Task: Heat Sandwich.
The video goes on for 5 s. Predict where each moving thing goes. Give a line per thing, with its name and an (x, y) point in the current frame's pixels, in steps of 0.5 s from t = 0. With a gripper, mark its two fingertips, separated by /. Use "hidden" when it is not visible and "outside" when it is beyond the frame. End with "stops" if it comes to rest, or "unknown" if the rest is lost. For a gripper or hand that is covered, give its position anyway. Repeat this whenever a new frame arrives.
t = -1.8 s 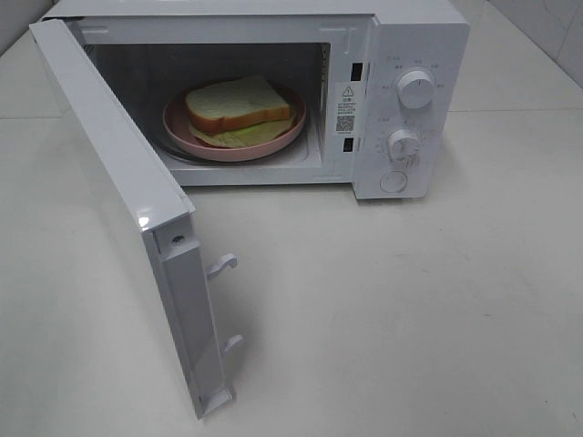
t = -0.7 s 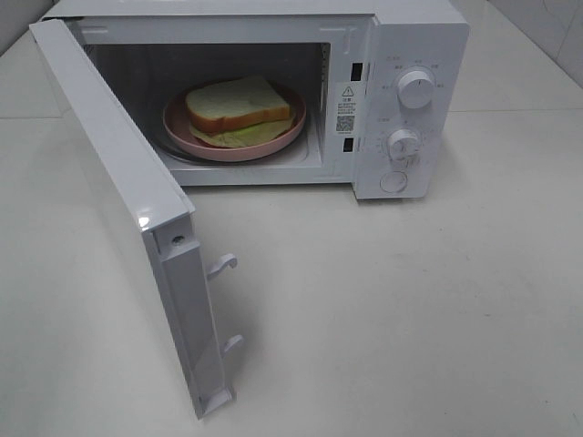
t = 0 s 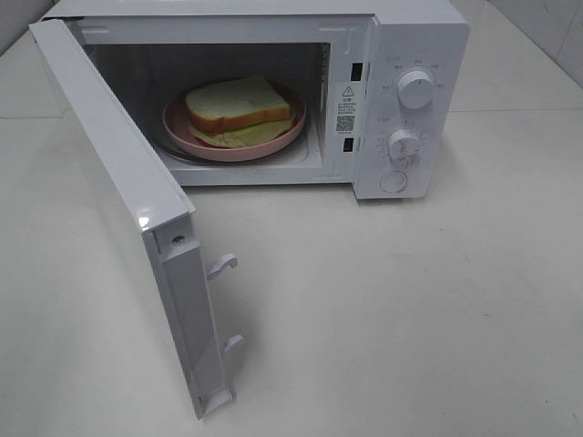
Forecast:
white microwave door: (135, 202) (135, 202) (135, 202) (135, 202) (135, 202) (135, 202) (136, 202) (179, 178) (210, 138) (212, 123) (213, 116)
left gripper: outside outside outside outside outside outside (77, 146)/(79, 154) (121, 145)/(124, 153) (192, 121)/(197, 128) (255, 102)/(260, 108) (308, 93)/(313, 99)

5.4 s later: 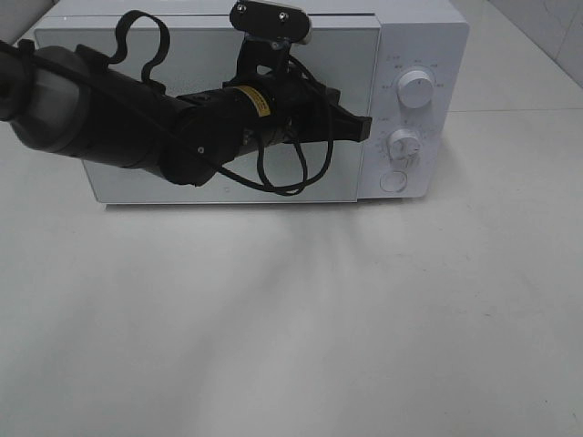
left gripper: (333, 94)/(339, 99) (341, 91)/(346, 96) (329, 96)/(334, 101) (309, 112)/(318, 118) (285, 136)/(299, 143) (234, 164)/(251, 172) (115, 162)/(133, 169) (16, 129)/(36, 134) outside outside outside

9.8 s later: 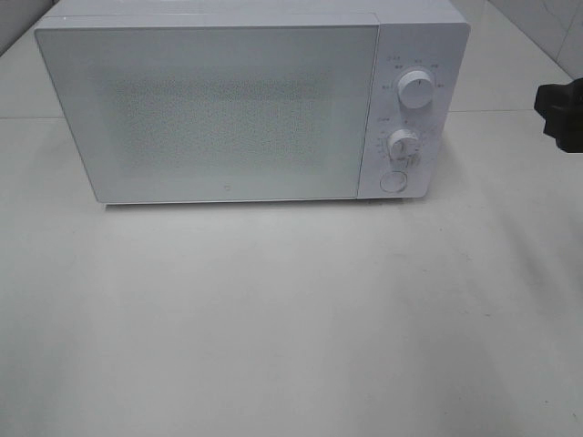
right gripper: (540, 95)/(580, 86) (511, 111)/(569, 115) (438, 163)/(507, 164) (401, 184)/(472, 184) (378, 173)/(449, 174) (367, 157)/(439, 158) (368, 145)/(435, 145) (377, 143)/(429, 144) (390, 143)/(418, 145) (392, 140)/(416, 149) (393, 137)/(415, 153)

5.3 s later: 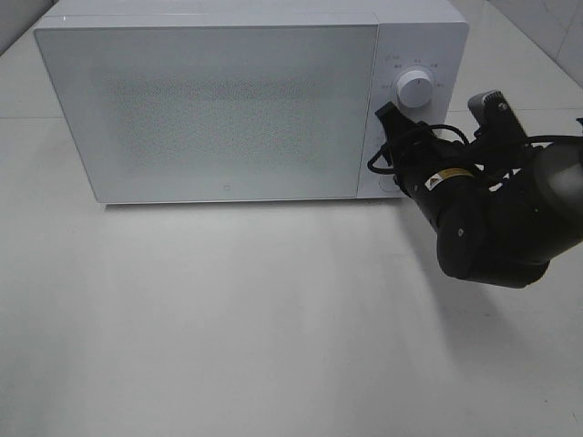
right gripper: (394, 135)/(414, 155) (402, 132)/(406, 158) (406, 131)/(401, 159) (406, 131)/(401, 159) (404, 128)/(400, 162) (393, 116)/(389, 171) (377, 119)/(390, 178) (369, 146)/(412, 180) (417, 181)/(443, 170) (491, 195)/(508, 176) (572, 202)/(581, 187)

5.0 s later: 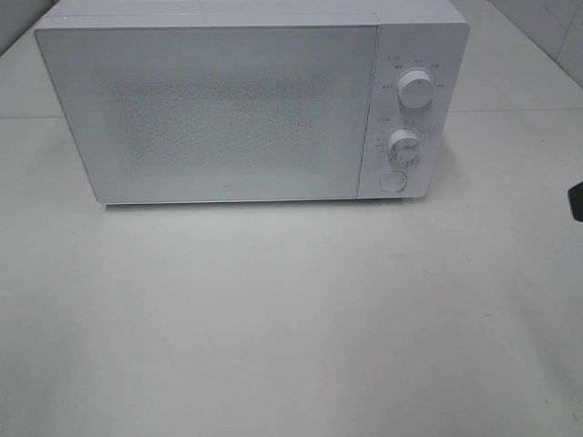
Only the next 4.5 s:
right gripper: (572, 202)/(581, 187) outside outside outside outside outside outside (529, 78)/(578, 56) (494, 97)/(545, 84) (472, 130)/(517, 128)

